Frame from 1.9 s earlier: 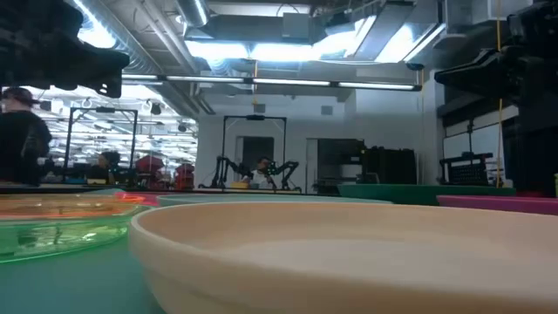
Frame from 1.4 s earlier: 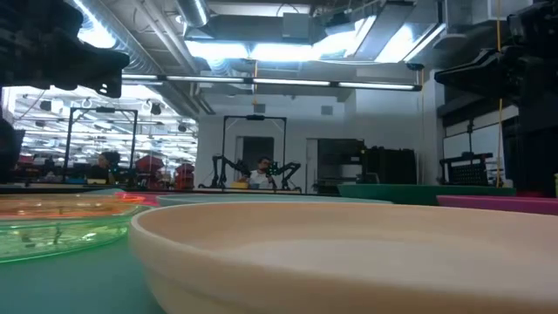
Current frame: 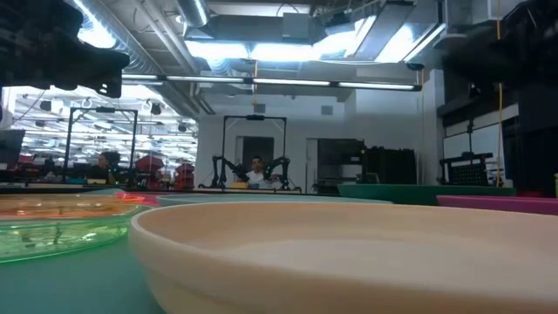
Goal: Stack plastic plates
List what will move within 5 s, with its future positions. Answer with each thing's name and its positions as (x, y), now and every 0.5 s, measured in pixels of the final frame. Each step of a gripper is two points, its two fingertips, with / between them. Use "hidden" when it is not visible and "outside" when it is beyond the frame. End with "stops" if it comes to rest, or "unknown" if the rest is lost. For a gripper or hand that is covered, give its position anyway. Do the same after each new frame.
dark green plate: (426, 195) (426, 195) (426, 195) (426, 195) (426, 195) (426, 195) (426, 195) (423, 195) (419, 195) (409, 193) (381, 176)
pale blue plate: (275, 208) (275, 208) (275, 208) (275, 208) (275, 208) (275, 208) (275, 208) (273, 208) (271, 208) (267, 208) (259, 208)
robot's left gripper: (126, 59)/(125, 59) (126, 59)/(125, 59) (136, 66)/(135, 66) stops
robot's right gripper: (450, 56)/(443, 63) (441, 38)/(436, 60) (431, 42)/(435, 59) (408, 75)/(420, 83) (397, 144)/(410, 148) (405, 182)/(415, 183) (406, 191)/(414, 193) (409, 204)/(416, 206) (411, 204)/(414, 205) (410, 202)/(411, 202) (388, 166)/(388, 166)

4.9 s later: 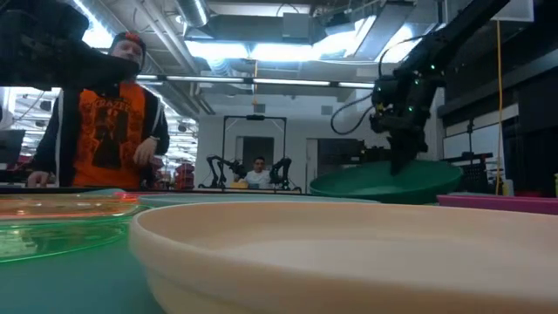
dark green plate: (386, 182) (362, 148) (342, 115) (322, 79) (299, 50) (278, 89) (273, 123) (267, 157) (263, 182) (262, 188) (262, 188)
peach plate: (366, 263) (366, 263) (366, 263) (366, 263) (366, 263) (366, 263) (361, 267) (356, 270) stops
robot's right gripper: (392, 175)/(392, 175) (372, 136)/(372, 136) (351, 114)/(351, 114) (325, 92)/(325, 92) (306, 71)/(306, 71) (291, 95)/(291, 95) (283, 154)/(283, 154) (282, 168)/(282, 168) (282, 168)/(283, 169) (283, 169)/(285, 171) (291, 156)/(293, 158)

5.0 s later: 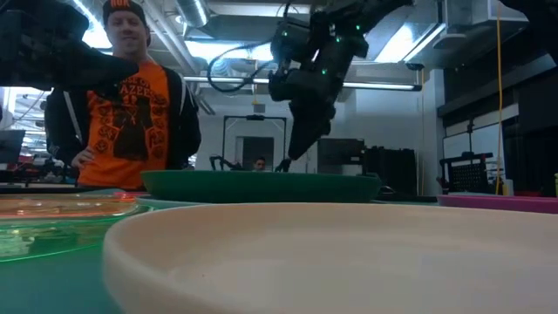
robot's right gripper: (291, 156)/(293, 158) (311, 93)/(312, 97) (382, 40)/(380, 45) (462, 92)/(459, 95) (512, 156)/(507, 157) (542, 197)/(535, 198) (556, 210)/(550, 211) (535, 181)/(529, 183) (544, 195)/(537, 198) (541, 195)/(535, 197) (548, 212)/(541, 214)

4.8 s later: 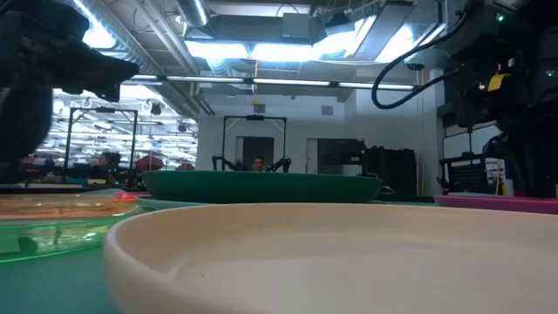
magenta plate: (519, 209) (521, 183) (508, 140) (495, 97) (481, 54) (432, 7) (321, 17) (285, 100) (270, 147) (267, 161) (267, 164)
robot's right gripper: (541, 201)/(535, 203) (550, 225)/(543, 226) (546, 225)/(545, 226) (506, 188)/(506, 188) (440, 105)/(440, 105) (376, 34)/(376, 34) (327, 53)/(327, 53) (305, 125)/(305, 125) (306, 161)/(306, 161) (309, 179)/(309, 179) (308, 178)/(309, 179)

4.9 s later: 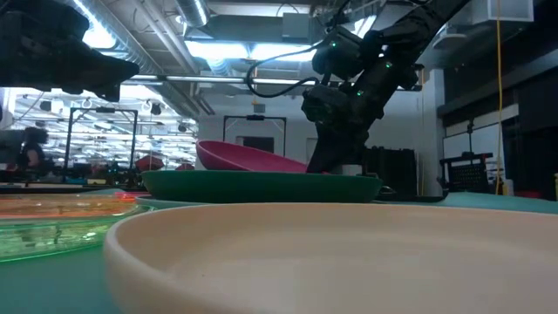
magenta plate: (267, 164) (267, 164) (264, 185) hidden hidden hidden hidden hidden hidden hidden hidden
peach plate: (353, 272) (353, 272) (353, 272) (353, 272) (353, 272) (353, 272) (353, 272) (353, 272) (353, 272) (358, 268) (369, 258)
robot's left gripper: (137, 68)/(136, 68) (137, 68)/(136, 68) (139, 63)/(139, 63) (137, 28)/(135, 26) outside outside outside outside (217, 73)/(152, 64) (182, 222)/(93, 250) (185, 223)/(96, 254)
robot's right gripper: (308, 178)/(309, 179) (308, 178)/(309, 179) (307, 177)/(310, 181) (309, 160)/(313, 165) (340, 112)/(343, 117) (376, 57)/(376, 65) (382, 51)/(382, 60) stops

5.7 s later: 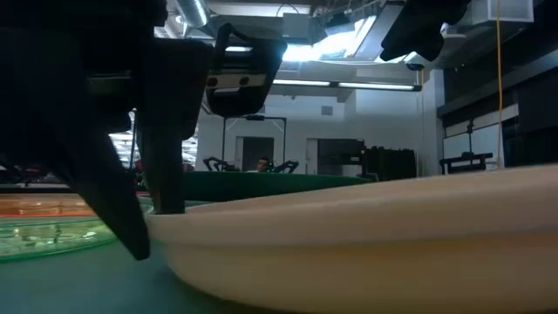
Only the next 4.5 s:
peach plate: (385, 244) (383, 186) (385, 86) (353, 57) (308, 107) (281, 149) (263, 171) (260, 174) hidden hidden
robot's left gripper: (172, 233)/(152, 240) (196, 196)/(194, 197) (252, 68)/(251, 68) (274, 18)/(273, 18) (265, 104)/(265, 104) (251, 138)/(251, 138) (236, 160)/(236, 160) (233, 164)/(232, 164) stops

